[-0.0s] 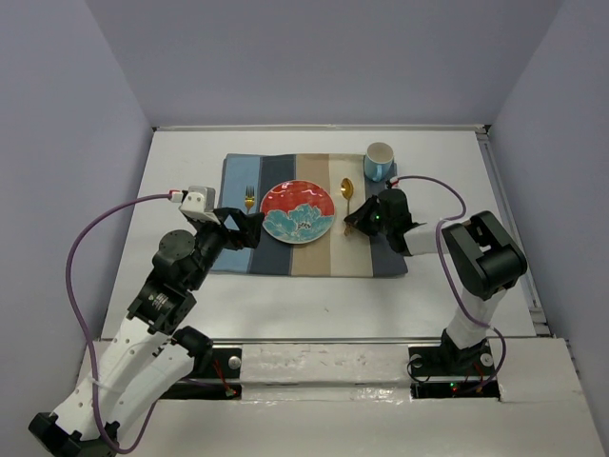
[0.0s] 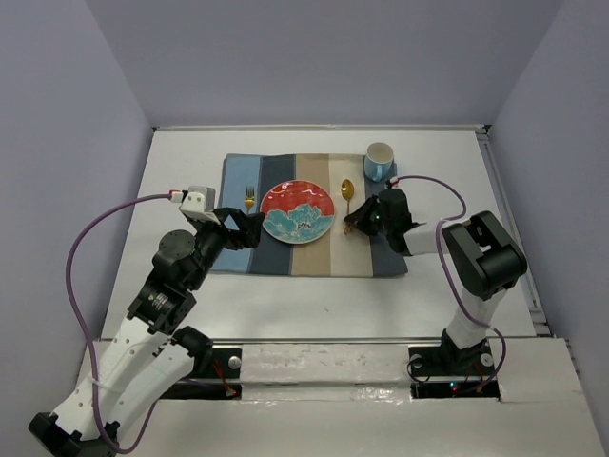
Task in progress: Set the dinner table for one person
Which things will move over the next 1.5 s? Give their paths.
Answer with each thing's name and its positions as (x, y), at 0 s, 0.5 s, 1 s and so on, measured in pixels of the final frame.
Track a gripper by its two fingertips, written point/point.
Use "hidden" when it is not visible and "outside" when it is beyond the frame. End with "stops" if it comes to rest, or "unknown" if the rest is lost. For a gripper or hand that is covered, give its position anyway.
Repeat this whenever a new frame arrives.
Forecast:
robot's right gripper: (345, 219)/(345, 219) (349, 222)/(353, 225) (355, 210)/(373, 215) (367, 223)/(384, 215)

